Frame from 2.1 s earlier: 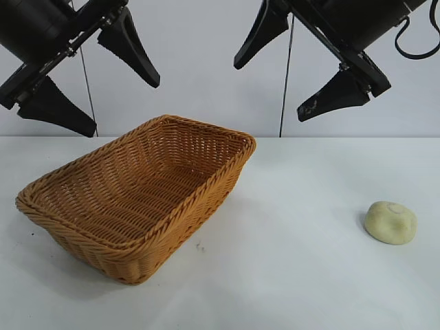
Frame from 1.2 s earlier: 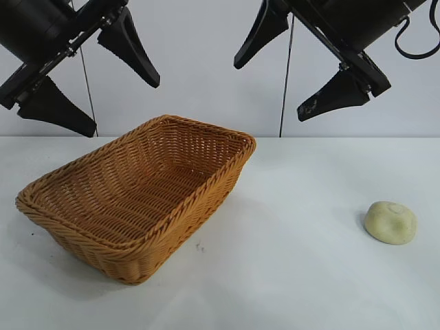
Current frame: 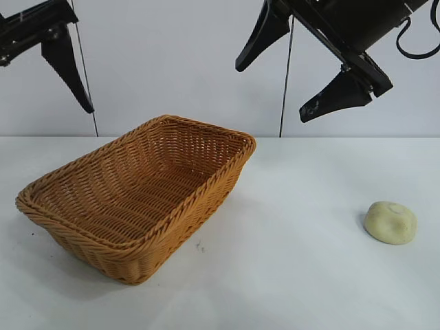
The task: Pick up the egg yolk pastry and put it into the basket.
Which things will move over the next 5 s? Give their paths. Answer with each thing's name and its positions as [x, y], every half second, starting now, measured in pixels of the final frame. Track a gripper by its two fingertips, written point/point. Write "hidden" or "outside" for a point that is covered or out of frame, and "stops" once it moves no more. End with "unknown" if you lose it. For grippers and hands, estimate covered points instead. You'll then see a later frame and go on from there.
brown wicker basket: [137, 196] [137, 196] [137, 196] [137, 196] [137, 196] [140, 195] [166, 187] [178, 174] [210, 181] [224, 205] [224, 211]
robot's left gripper: [13, 151]/[78, 117] [3, 202]/[66, 159] [15, 214]/[72, 170] [46, 262]/[98, 221] [64, 250]/[107, 212] [67, 264]/[93, 242] [81, 222]/[88, 217] [80, 188]/[88, 185] [108, 191]/[115, 188] [127, 214]/[134, 211] [127, 216]/[137, 212]

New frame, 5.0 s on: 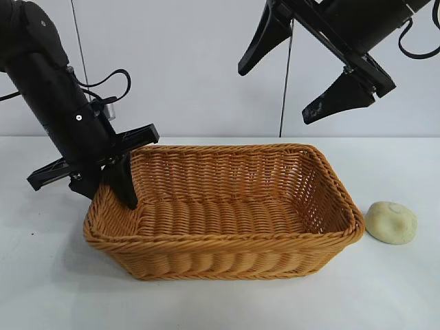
robot's left gripper: [126, 216]/[139, 211] [108, 220]/[152, 204] [80, 120]/[125, 114] outside/[32, 92] outside outside stops
robot's right gripper: [256, 89]/[296, 119] [255, 89]/[296, 120] [255, 91]/[296, 122] [255, 91]/[296, 122] [255, 92]/[296, 123] [255, 93]/[296, 124] [255, 93]/[296, 124] [263, 99]/[306, 126] [332, 94]/[382, 105] [398, 113]/outside [382, 189]/[432, 198]

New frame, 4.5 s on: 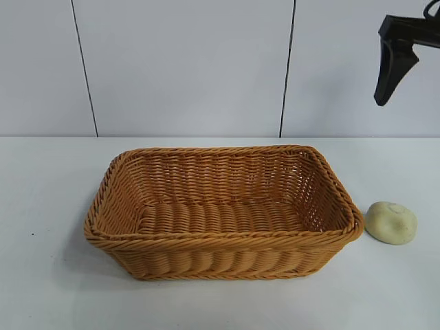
pale yellow egg yolk pastry: [390, 223] [390, 223] [390, 223] [391, 222] [391, 195] [390, 138] [332, 100] [253, 125] [225, 175] [223, 211] [222, 216]
robot's right gripper: [399, 117]/outside [381, 191]/[431, 201] [374, 227]/[421, 237] [380, 229]/[419, 236] [395, 231]/[406, 233] [396, 163]/[407, 165] [328, 106]/[338, 108] [232, 107]/[243, 108] [218, 189]/[228, 189] [209, 211]/[238, 210] [207, 158]/[252, 156]

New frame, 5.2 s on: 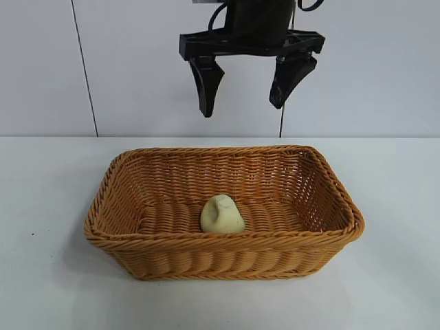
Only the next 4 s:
robot's right gripper: [219, 117]/[263, 113] [312, 97]/[355, 98] [409, 95]/outside [407, 139]/outside outside outside stops

